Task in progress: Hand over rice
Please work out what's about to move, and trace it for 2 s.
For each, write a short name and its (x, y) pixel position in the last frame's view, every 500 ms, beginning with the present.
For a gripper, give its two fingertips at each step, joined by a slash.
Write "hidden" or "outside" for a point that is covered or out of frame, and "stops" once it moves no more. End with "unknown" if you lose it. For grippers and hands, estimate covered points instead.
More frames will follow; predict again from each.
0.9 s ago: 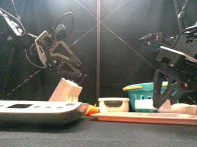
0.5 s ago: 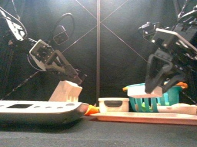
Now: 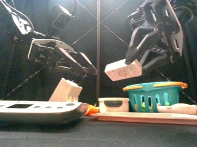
small patterned rice box: (123, 70) (119, 64) (118, 63) (118, 62) (118, 61)
left gripper: (85, 75)/(97, 73) (99, 61)/(107, 60) (102, 62)/(107, 60) (105, 63)/(107, 60) (108, 64)/(107, 60)
right gripper: (127, 64)/(139, 75) (123, 55)/(132, 70) (122, 54)/(132, 69) (121, 52)/(131, 68) (121, 51)/(130, 67)

